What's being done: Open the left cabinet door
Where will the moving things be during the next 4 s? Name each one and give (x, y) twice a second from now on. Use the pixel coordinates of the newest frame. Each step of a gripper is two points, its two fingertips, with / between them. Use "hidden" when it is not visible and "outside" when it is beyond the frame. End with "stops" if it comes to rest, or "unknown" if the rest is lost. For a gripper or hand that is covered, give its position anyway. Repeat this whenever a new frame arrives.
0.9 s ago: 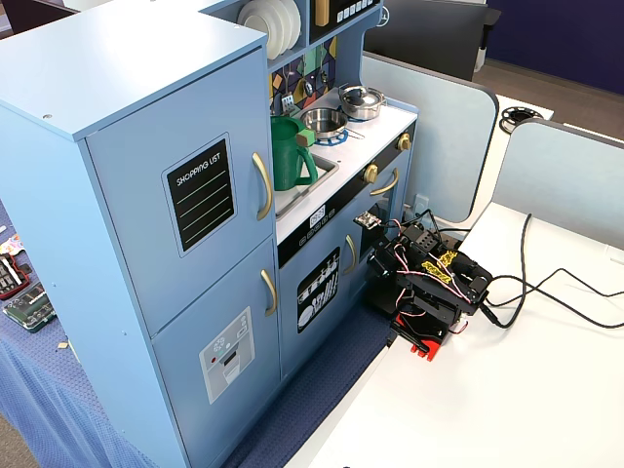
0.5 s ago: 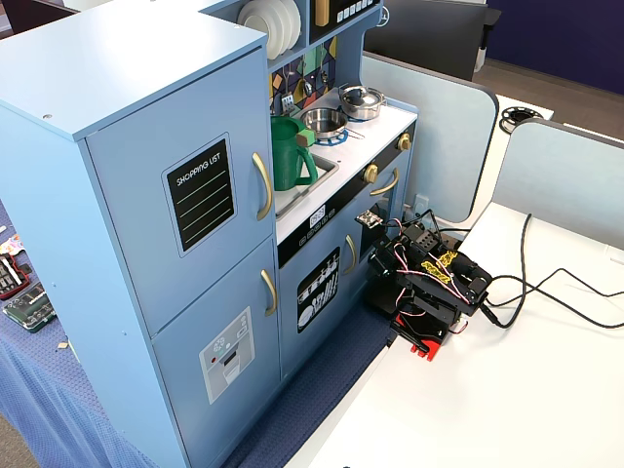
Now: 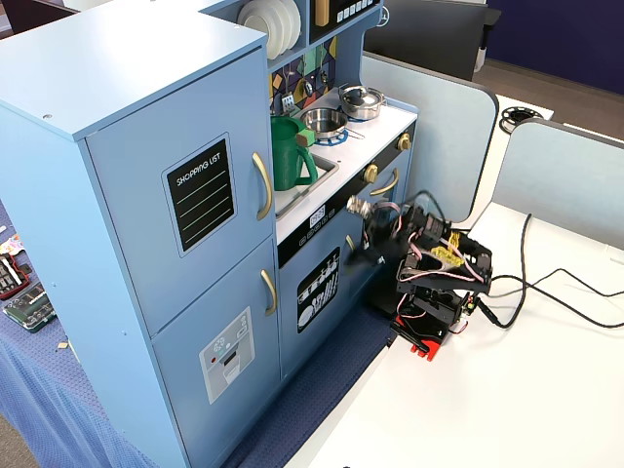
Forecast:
blue cabinet door with shopping list sticker: (193, 189) (193, 189) (199, 191) (205, 194) (215, 200) (215, 200) (225, 219) (232, 238) (231, 247)
gripper: (350, 260)/(350, 260) (298, 196)/(295, 206) (268, 189)/(266, 202) (260, 212)/(262, 225) (293, 229)/(298, 242) (315, 199)/(315, 207) (278, 211)/(279, 219) (293, 247)/(296, 252) (337, 240)/(336, 241)

